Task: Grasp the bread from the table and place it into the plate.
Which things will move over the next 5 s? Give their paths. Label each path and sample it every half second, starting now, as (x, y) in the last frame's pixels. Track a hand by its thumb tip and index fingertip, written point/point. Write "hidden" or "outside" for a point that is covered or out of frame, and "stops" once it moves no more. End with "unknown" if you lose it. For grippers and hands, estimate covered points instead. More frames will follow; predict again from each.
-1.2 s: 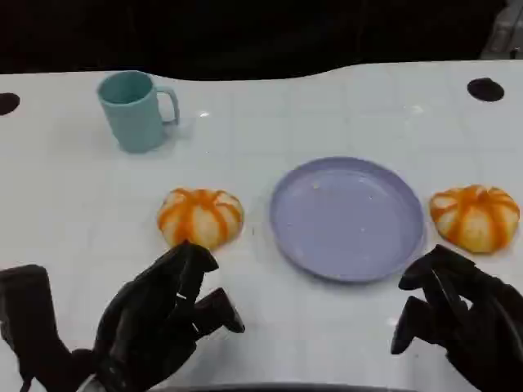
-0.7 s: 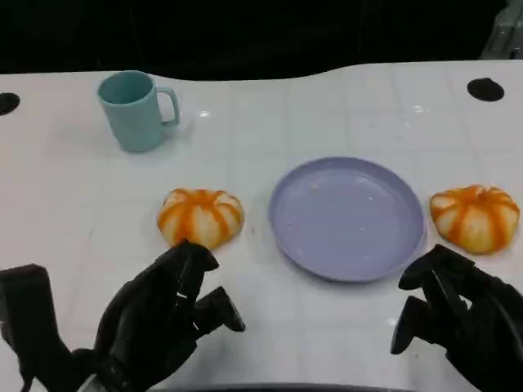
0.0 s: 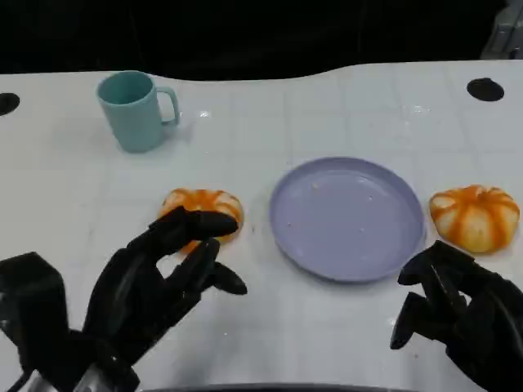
orange striped bread: (200, 219) (201, 220) (201, 222) (201, 223) (201, 222) (202, 220) (205, 213) (225, 195) (267, 176) (309, 157) (338, 180)
left black robot hand: (244, 291)/(235, 225) (221, 258)/(230, 176) (205, 270)/(228, 173) (198, 261)/(226, 184) (199, 251)/(219, 187) (198, 247)/(214, 191) (198, 241)/(214, 189) (217, 226)/(230, 174) (257, 205)/(270, 156) (298, 185)/(311, 138) (326, 205)/(341, 158)

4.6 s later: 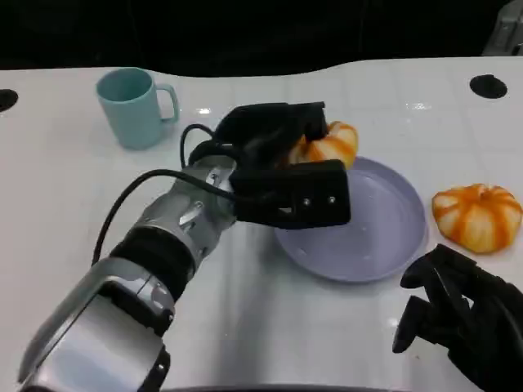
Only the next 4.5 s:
orange striped bread: (318, 154) (344, 187) (353, 215) (350, 232) (348, 238) stops
left black robot hand: (306, 181)/(320, 134) (330, 211)/(347, 164) (338, 226)/(356, 170) (336, 216)/(356, 158) (347, 192)/(360, 138) (328, 196)/(329, 138) (284, 220)/(274, 155) (271, 258)/(256, 193) (257, 295)/(237, 230) (244, 332)/(219, 268)

